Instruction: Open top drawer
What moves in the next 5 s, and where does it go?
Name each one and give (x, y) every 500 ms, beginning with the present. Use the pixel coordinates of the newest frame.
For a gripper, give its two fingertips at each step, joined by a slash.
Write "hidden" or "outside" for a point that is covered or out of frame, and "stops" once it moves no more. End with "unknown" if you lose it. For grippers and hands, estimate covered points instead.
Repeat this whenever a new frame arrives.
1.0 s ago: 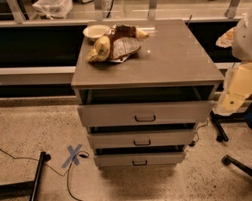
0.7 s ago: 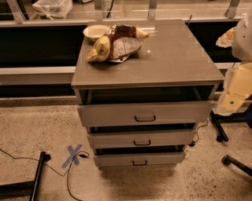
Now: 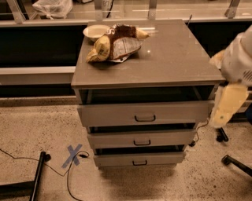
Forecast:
grey drawer with black handle: (145, 107) (145, 107) (145, 107) (145, 107) (145, 107) (145, 107) (145, 107) (145, 109) (146, 114) (147, 116) (147, 117)
robot gripper: (210, 62)/(213, 125) (203, 81)/(208, 139) (194, 83)/(198, 141) (181, 89)/(184, 143) (167, 94)/(171, 142) (163, 95)/(167, 137) (161, 98)/(165, 133) (162, 103)/(166, 132) (164, 111)/(171, 137) (164, 112)/(171, 137) (165, 109)/(175, 143)

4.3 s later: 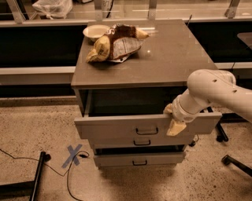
grey drawer with black handle: (146, 115) (147, 117) (147, 119) (148, 120) (148, 121) (148, 122) (148, 122) (148, 122) (148, 122) (149, 127) (150, 132)
robot gripper: (164, 113)/(170, 135) (165, 110)/(174, 141) (166, 106)/(177, 147) (167, 109)/(178, 149) (167, 123)/(172, 143) (167, 124)/(175, 148) (165, 118)/(182, 157) (166, 117)/(183, 157) (171, 122)/(187, 154) (175, 132)/(185, 152) (179, 141)/(187, 156)

